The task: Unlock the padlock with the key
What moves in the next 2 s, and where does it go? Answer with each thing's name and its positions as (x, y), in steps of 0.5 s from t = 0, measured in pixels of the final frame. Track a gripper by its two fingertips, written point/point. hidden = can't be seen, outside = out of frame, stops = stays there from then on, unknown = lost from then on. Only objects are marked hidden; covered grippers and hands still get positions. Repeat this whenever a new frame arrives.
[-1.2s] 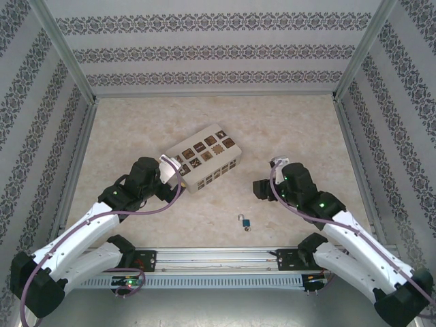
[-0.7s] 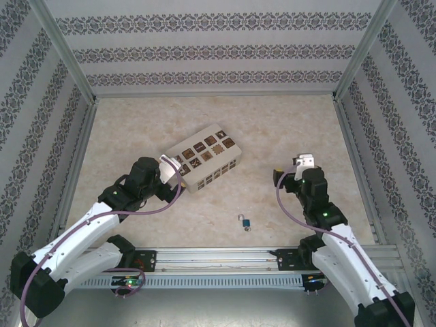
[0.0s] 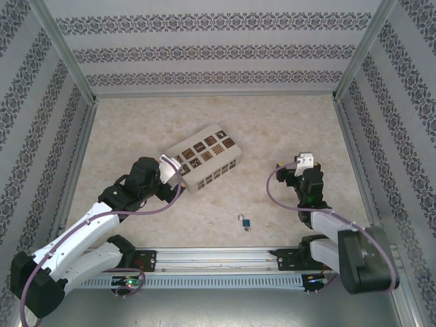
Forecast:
robot's left gripper: (162, 166)/(181, 184) (161, 165)/(180, 183) (149, 160)/(170, 176) (137, 155)/(161, 162) (135, 157)/(158, 161)
robot's right gripper: (283, 163)/(307, 162) (279, 157)/(303, 156) (283, 146)/(306, 146) stops

